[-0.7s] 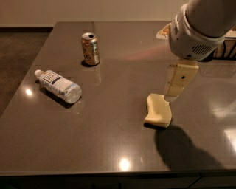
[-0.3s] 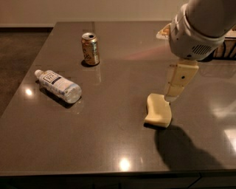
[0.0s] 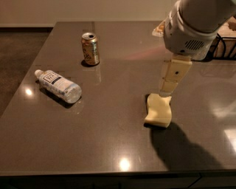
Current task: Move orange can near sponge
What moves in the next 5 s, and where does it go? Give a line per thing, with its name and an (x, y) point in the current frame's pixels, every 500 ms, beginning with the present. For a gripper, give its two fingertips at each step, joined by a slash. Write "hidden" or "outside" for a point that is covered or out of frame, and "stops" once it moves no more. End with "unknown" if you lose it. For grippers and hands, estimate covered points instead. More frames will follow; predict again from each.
orange can: (91, 49) (91, 49) (91, 49) (91, 49) (91, 49) (91, 49) (91, 49) (91, 49) (91, 49) (95, 49) (104, 51)
robot gripper: (164, 94)/(154, 34) (150, 87)/(145, 32) (134, 79)/(135, 33) (117, 71)/(124, 34) (100, 64)/(110, 34) (89, 62)/(100, 34) (81, 59)/(94, 33) (78, 56)/(90, 33) (82, 52)/(90, 36) (87, 48)/(92, 37) (97, 51)/(101, 39)

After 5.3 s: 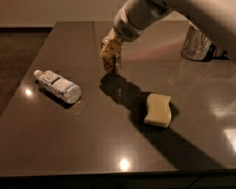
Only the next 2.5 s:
orange can: (111, 55) (125, 66) (136, 74) (141, 79) (143, 80) (144, 80)
robot gripper: (104, 54)/(108, 42) (119, 66)/(123, 53) (131, 74)/(135, 60) (136, 78)/(140, 64) (138, 81)/(143, 65) (139, 83)/(145, 65)

